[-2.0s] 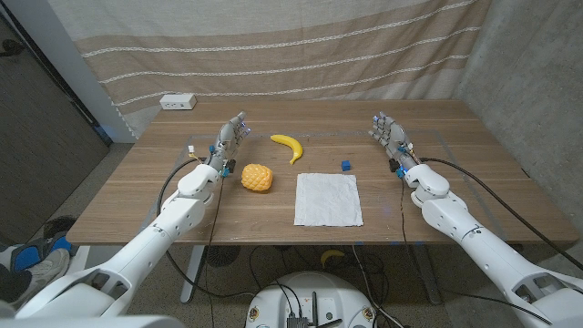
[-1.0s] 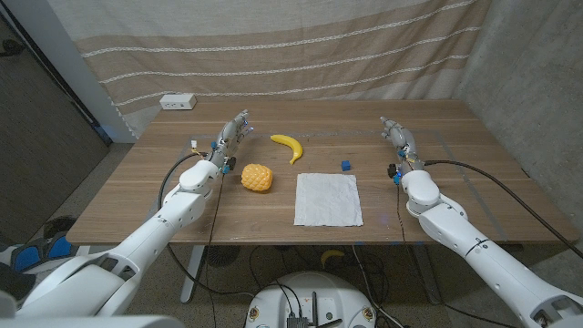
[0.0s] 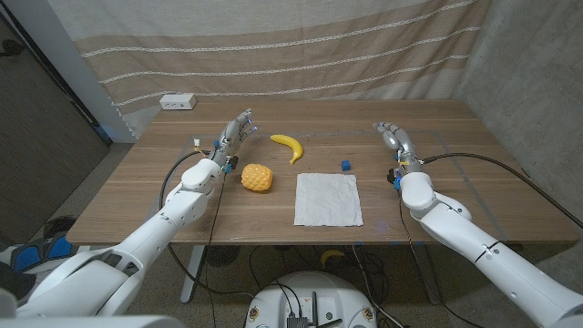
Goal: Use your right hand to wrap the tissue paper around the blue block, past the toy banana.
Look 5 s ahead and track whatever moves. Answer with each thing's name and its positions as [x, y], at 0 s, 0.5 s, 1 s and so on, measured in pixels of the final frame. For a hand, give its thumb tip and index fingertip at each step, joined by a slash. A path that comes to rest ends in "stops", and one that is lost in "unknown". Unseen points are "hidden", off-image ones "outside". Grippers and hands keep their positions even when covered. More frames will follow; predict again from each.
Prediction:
right robot hand: [382, 133]/[373, 126] [375, 135]/[368, 129] [366, 140]/[363, 135] [359, 145]/[360, 138] [352, 150]/[355, 142] [349, 155]/[353, 145] [347, 159]/[352, 149] [346, 163]/[350, 152] [346, 165]/[348, 156] stops

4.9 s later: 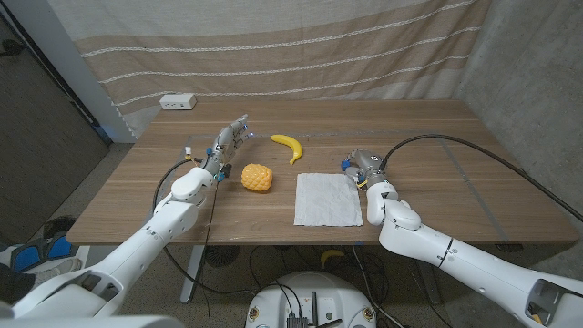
blue block: [345, 165] [342, 166] [341, 164] [339, 165] [336, 167] [331, 172] [327, 178] [326, 184] [326, 189] stops
left robot hand: [243, 126]/[247, 115] [242, 126]/[246, 116] [242, 127]/[246, 116] [244, 126]/[247, 115] [246, 126]/[250, 115] [248, 125]/[252, 114] [250, 124]/[254, 113] [251, 124]/[255, 113] stops
right robot hand: [346, 169]/[346, 159] [343, 169]/[345, 161] [342, 167]/[344, 160] [340, 167]/[343, 161] [337, 170]/[339, 163] [332, 175]/[335, 168] [328, 182]/[331, 175] [327, 188]/[329, 180] [327, 193]/[330, 184] [328, 195]/[331, 185] [334, 192]/[337, 180]

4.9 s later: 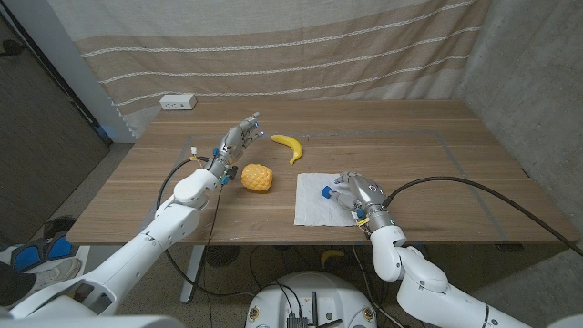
right robot hand: [332, 194]/[335, 182] [342, 184]/[346, 173] [346, 184]/[352, 174] [349, 183]/[356, 175] [352, 182]/[357, 176] [355, 181]/[358, 176] [355, 180]/[357, 175] [351, 176]/[353, 172] [345, 170]/[349, 168] [339, 168]/[343, 165] [332, 166]/[335, 164]

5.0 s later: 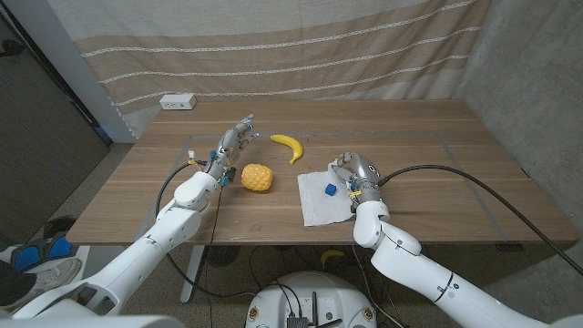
blue block: [331, 190] [329, 189] [327, 189] [325, 189] [323, 189] [323, 189] [320, 190] stops
white tissue paper: [327, 196] [325, 196] [322, 195] [319, 195] [317, 195] [316, 197] [314, 201] stops
right robot hand: [332, 166]/[335, 164] [326, 167]/[329, 165] [320, 168]/[323, 165] [315, 169]/[319, 166] [312, 169]/[314, 167] [310, 167]/[307, 169] [309, 164]/[310, 165] [309, 162]/[315, 151] [314, 163]/[319, 147] [315, 167]/[319, 158] [316, 171]/[320, 169]

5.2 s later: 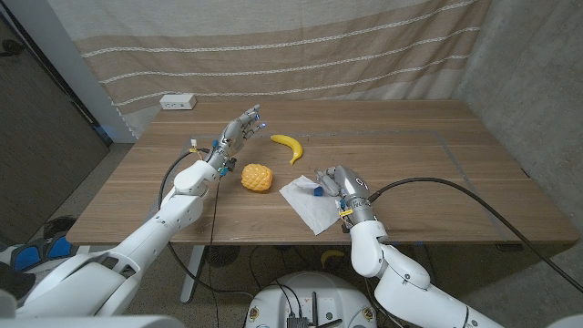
left robot hand: [256, 116]/[259, 105] [255, 116]/[259, 105] [254, 115]/[258, 104] [256, 114]/[259, 103] [258, 113]/[262, 103] [260, 113]/[265, 102] [262, 112]/[266, 101] [260, 110]/[264, 99] [257, 108]/[261, 97] [252, 107]/[256, 96] [247, 108]/[251, 97]
right robot hand: [316, 172]/[320, 173] [309, 182]/[306, 178] [302, 182]/[305, 185] [308, 183]/[310, 178] [317, 192]/[317, 182] [326, 201]/[324, 186] [335, 210]/[331, 191] [341, 218]/[334, 197] [341, 221]/[335, 203] [339, 223]/[334, 207] [336, 219]/[332, 211]

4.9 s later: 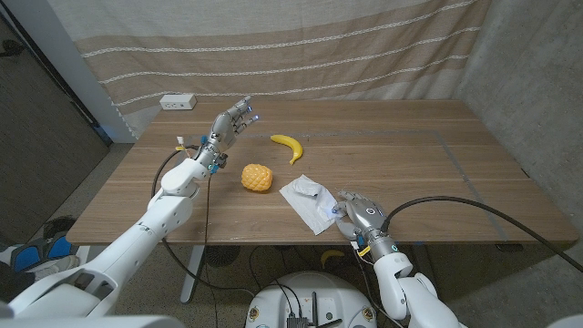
blue block: [313, 191] [313, 192] [312, 191] [310, 189] [307, 187] [304, 185] [302, 184] stops
white tissue paper: [312, 203] [311, 204] [308, 201] [306, 197] [305, 194] [303, 191] [302, 189] [302, 186] stops
left robot hand: [247, 108]/[251, 97] [247, 108]/[251, 97] [246, 110]/[249, 98] [248, 113]/[252, 103] [254, 121]/[259, 113] [259, 129]/[266, 123] [264, 136]/[273, 134] [266, 144]/[279, 148] [269, 149]/[281, 156] [272, 153]/[281, 161] [275, 154]/[286, 161]
right robot hand: [337, 220]/[332, 210] [334, 217]/[332, 211] [333, 211]/[331, 205] [332, 204]/[330, 197] [330, 197]/[328, 189] [327, 189]/[326, 181] [325, 183]/[323, 175] [322, 177]/[319, 169] [321, 173]/[317, 164] [317, 170]/[312, 162] [308, 170]/[303, 162]

